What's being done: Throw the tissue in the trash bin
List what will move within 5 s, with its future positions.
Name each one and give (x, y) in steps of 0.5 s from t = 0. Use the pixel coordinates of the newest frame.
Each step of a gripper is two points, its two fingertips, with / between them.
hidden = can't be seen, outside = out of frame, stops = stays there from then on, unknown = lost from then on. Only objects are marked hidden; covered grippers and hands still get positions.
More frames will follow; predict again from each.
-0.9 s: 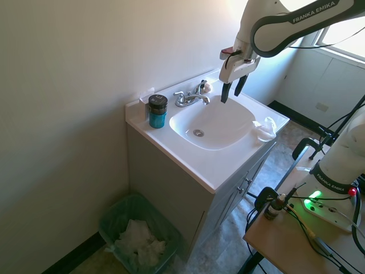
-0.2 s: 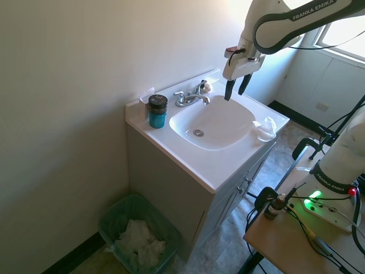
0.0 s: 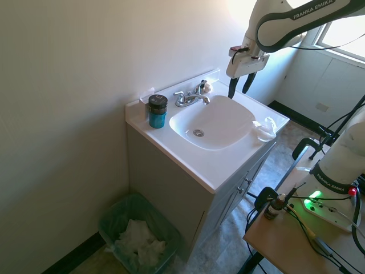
white crumpled tissue: (265, 130) (265, 130) (265, 130) (265, 130) (265, 130) (266, 129) (268, 128) (268, 127) (252, 118) (231, 111) (196, 128)
gripper: (245, 93)/(233, 97) (260, 97)/(247, 102) (274, 106)/(262, 112) (276, 113)/(265, 119) (272, 118)/(262, 125) (271, 122)/(261, 128) (268, 123)/(263, 127) (266, 124)/(264, 126) (257, 113)/(257, 113) (231, 100)/(231, 100) (197, 116)/(197, 116)

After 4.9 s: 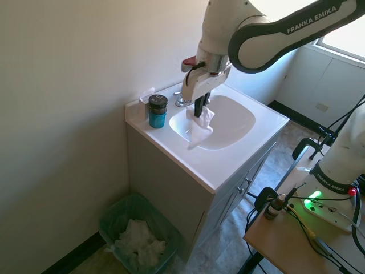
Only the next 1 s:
white crumpled tissue: (200, 125) (170, 150) (159, 159)
gripper: (202, 113)/(202, 113) (169, 138)/(169, 138) (156, 150)/(156, 150)

